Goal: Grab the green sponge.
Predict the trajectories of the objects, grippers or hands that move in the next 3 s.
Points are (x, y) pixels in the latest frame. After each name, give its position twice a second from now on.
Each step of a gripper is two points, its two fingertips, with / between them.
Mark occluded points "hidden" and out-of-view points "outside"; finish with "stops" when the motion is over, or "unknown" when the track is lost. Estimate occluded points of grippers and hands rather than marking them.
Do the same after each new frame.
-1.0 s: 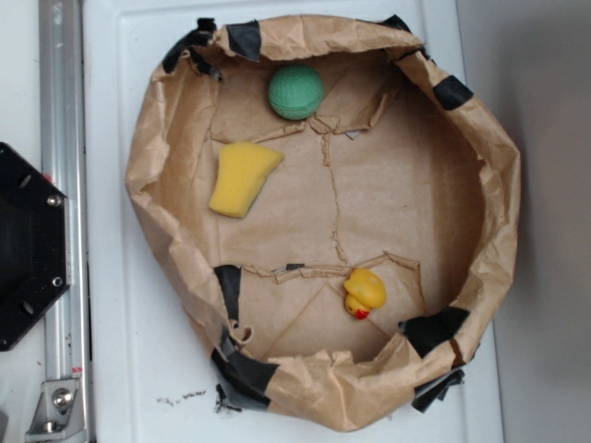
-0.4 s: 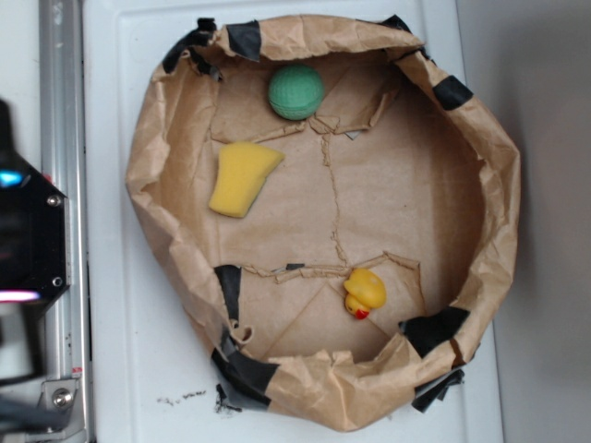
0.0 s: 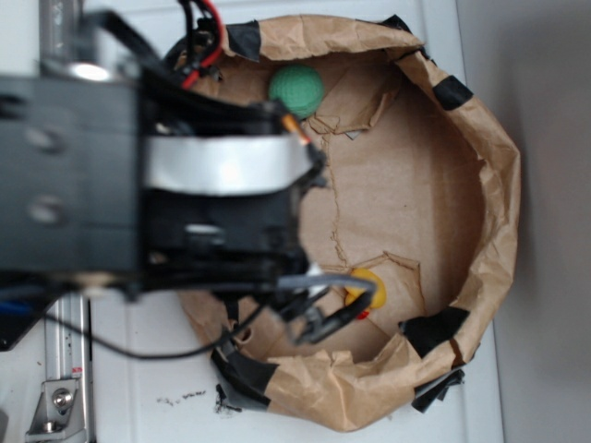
yellow sponge: hidden hidden hidden (242, 176) (242, 176) (229, 180) (227, 189)
black robot gripper: (260, 269)/(201, 138) (292, 235)/(243, 126) (260, 209)/(212, 116) (271, 196)/(220, 118) (275, 194)/(229, 129) (250, 183)/(227, 152) (253, 192)/(225, 157)

